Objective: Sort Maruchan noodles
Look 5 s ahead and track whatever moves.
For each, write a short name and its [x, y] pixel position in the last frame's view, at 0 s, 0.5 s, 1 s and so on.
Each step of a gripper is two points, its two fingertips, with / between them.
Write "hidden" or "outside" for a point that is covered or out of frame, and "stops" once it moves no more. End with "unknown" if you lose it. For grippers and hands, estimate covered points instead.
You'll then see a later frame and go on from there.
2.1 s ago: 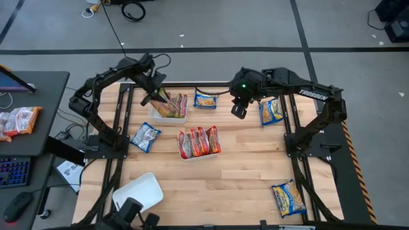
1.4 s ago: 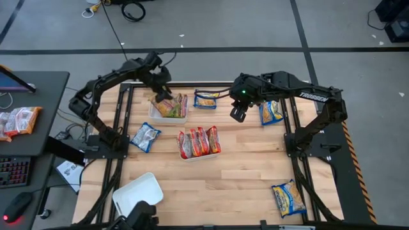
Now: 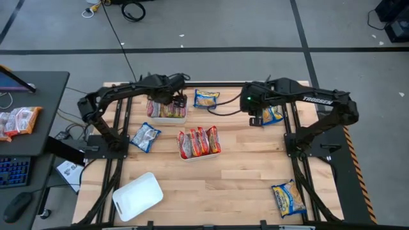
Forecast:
pink and green noodle packet: [167, 108] [167, 109] [167, 109] [168, 109] [168, 108] [167, 108] [167, 108] [167, 108] [167, 108] [164, 108] [153, 105]
pink noodle packet: [153, 107] [154, 107] [154, 108] [156, 107] [156, 107] [156, 107] [156, 107] [156, 107] [156, 107] [153, 106] [142, 101]
pink noodle packet: [176, 107] [176, 107] [177, 108] [177, 107] [177, 107] [177, 107] [177, 107] [177, 107] [177, 107] [174, 107] [161, 106]
pink noodle packet: [183, 106] [182, 107] [183, 107] [185, 107] [185, 107] [185, 107] [185, 107] [185, 107] [185, 107] [181, 108] [168, 107]
white plastic tray: [168, 110] [168, 110] [168, 111] [169, 111] [169, 111] [169, 111] [169, 111] [169, 111] [169, 111] [167, 110] [156, 106]
robot's left gripper: [165, 101]/[176, 103] [167, 107]/[174, 109] [170, 109]/[171, 109] [169, 100]/[169, 100] [164, 99]/[168, 100] [167, 92]/[174, 96] [162, 116]/[170, 120] [147, 148]/[157, 153] [187, 120]/[195, 122] [196, 117]/[205, 119] [173, 104]/[182, 108]
robot's right gripper: [248, 110]/[248, 105] [256, 109]/[257, 103] [259, 101]/[261, 95] [256, 99]/[258, 94] [252, 98]/[254, 92] [254, 104]/[257, 100] [263, 112]/[272, 108] [265, 105]/[274, 101] [255, 109]/[265, 107] [255, 114]/[265, 111] [255, 114]/[265, 111]

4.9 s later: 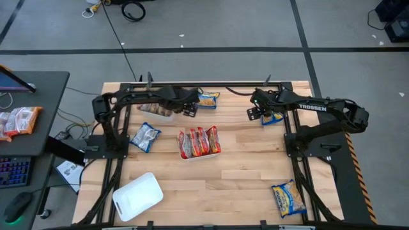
pink noodle packet: [169, 109] [165, 103] stops
blue noodle packet: [206, 99] [206, 99] [206, 99] [205, 100] [200, 108] [196, 114] [195, 116] [190, 117] [186, 118] [189, 116] [171, 144]
robot's left gripper: [176, 107]/[186, 110] [182, 96]/[191, 98] [199, 98]/[206, 99] [203, 100]/[211, 101] [193, 120]/[194, 120] [184, 105]/[188, 106] [199, 106]/[208, 107] [191, 117]/[199, 120] [192, 116]/[192, 116] [195, 106]/[195, 107] [172, 140]/[172, 141]
robot's right gripper: [255, 114]/[265, 111] [255, 114]/[265, 111] [252, 112]/[261, 109] [252, 114]/[260, 110] [252, 115]/[260, 111] [252, 115]/[260, 110] [251, 115]/[259, 110] [250, 115]/[258, 109] [250, 114]/[258, 109] [247, 119]/[255, 113] [228, 122]/[233, 116]

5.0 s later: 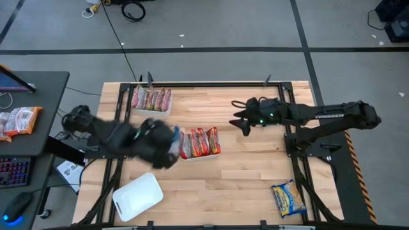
white plastic tray: [137, 196] [137, 196] [138, 196] [141, 196] [145, 197] [149, 195] [155, 189] [155, 188] [155, 188] [156, 187] [157, 183]
blue noodle packet: [173, 142] [144, 175] [140, 182] [151, 186] [153, 191] [158, 187] [166, 183] [166, 184] [167, 184] [168, 183] [170, 179]
robot's left gripper: [174, 138]/[175, 139] [150, 174]/[150, 175] [144, 185]/[145, 185] [162, 184]/[163, 185] [157, 203]/[158, 203] [163, 186]/[164, 187] [169, 181]/[170, 181] [162, 178]/[167, 183] [147, 183]/[150, 192] [158, 191]/[158, 197] [168, 179]/[169, 185]
robot's right gripper: [229, 122]/[234, 115] [222, 141]/[225, 135] [213, 153]/[216, 147] [217, 162]/[220, 156] [219, 164]/[221, 158] [219, 164]/[222, 159] [219, 163]/[221, 158] [218, 158]/[221, 153] [218, 158]/[220, 152] [197, 198]/[199, 188] [187, 189]/[188, 179]

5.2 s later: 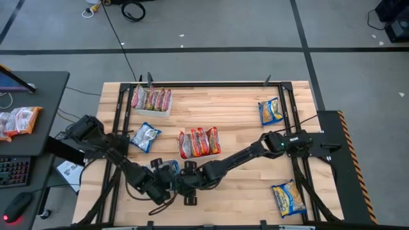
blue and white noodle packet: [145, 137] [145, 137] [145, 137] [148, 136] [149, 135] [160, 139] [167, 141] [176, 156] [177, 164] [186, 163] [205, 162]
robot's left gripper: [171, 174]/[173, 180] [149, 164]/[152, 175] [147, 136]/[155, 141] [148, 141]/[156, 145] [149, 140]/[150, 141] [159, 134]/[160, 135] [161, 143]/[161, 145] [177, 161]/[177, 163] [176, 162]/[176, 164] [176, 168]/[175, 169] [208, 156]/[208, 157]
robot's right gripper: [182, 191]/[182, 181] [194, 183]/[194, 173] [203, 162]/[205, 151] [203, 162]/[206, 151] [212, 146]/[213, 136] [213, 135]/[212, 124] [192, 147]/[192, 134] [181, 189]/[181, 177] [188, 193]/[187, 180] [223, 190]/[220, 180] [234, 183]/[231, 172]

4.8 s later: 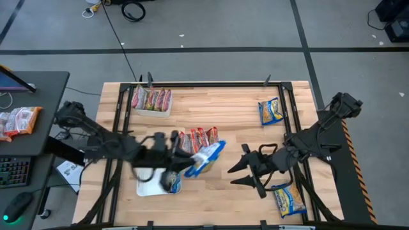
white plastic tray: [158, 179] [158, 179] [158, 179] [158, 179] [158, 179] [158, 179] [154, 176] [150, 175] [149, 175] stops
blue noodle packet: [173, 178] [173, 178] [173, 178] [173, 178] [173, 178] [173, 178] [169, 175] [165, 173] [164, 173] stops
blue and white noodle packet: [205, 159] [206, 167] [192, 175] [179, 183] [165, 183] [152, 171] [141, 171] [134, 174] [132, 176] [130, 178] [130, 179]
robot's left gripper: [200, 159]/[199, 160] [202, 164]/[202, 166] [202, 184]/[202, 185] [178, 193]/[177, 194] [159, 172]/[158, 174] [150, 162]/[150, 163] [139, 175]/[140, 175] [135, 179]/[138, 179] [126, 179]/[138, 180] [121, 174]/[135, 174] [145, 170]/[159, 171]
robot's right gripper: [230, 182]/[228, 172] [250, 170]/[247, 161] [243, 179]/[240, 170] [262, 169]/[255, 155] [206, 182]/[203, 170] [202, 167]/[201, 155] [214, 140]/[213, 129] [227, 151]/[226, 140] [239, 166]/[237, 149] [259, 180]/[254, 156] [251, 181]/[244, 159]

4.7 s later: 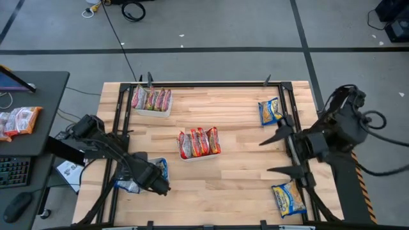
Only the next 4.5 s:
white plastic tray: [146, 175] [146, 175] [146, 175] [146, 175] [146, 174] [144, 167] [145, 162] [146, 162] [144, 170] [143, 172]
blue noodle packet: [161, 173] [161, 173] [161, 173] [161, 174] [161, 172] [158, 164] [159, 161] [160, 161] [158, 172] [157, 174]
blue and white noodle packet: [130, 178] [130, 179] [130, 179] [130, 179] [129, 177] [128, 168] [130, 163] [132, 161] [130, 167] [130, 168]
robot's left gripper: [129, 174]/[143, 173] [142, 165]/[156, 167] [133, 177]/[146, 180] [133, 188]/[141, 190] [137, 176]/[142, 177] [140, 162]/[145, 163] [145, 161]/[155, 162] [150, 134]/[160, 134] [142, 149]/[152, 152] [157, 126]/[165, 129]
robot's right gripper: [267, 171]/[260, 146] [263, 151]/[256, 129] [239, 130]/[238, 114] [235, 128]/[235, 114] [238, 136]/[236, 122] [245, 148]/[243, 132] [250, 162]/[245, 145] [232, 146]/[232, 130] [235, 111]/[244, 104] [262, 117]/[273, 115]

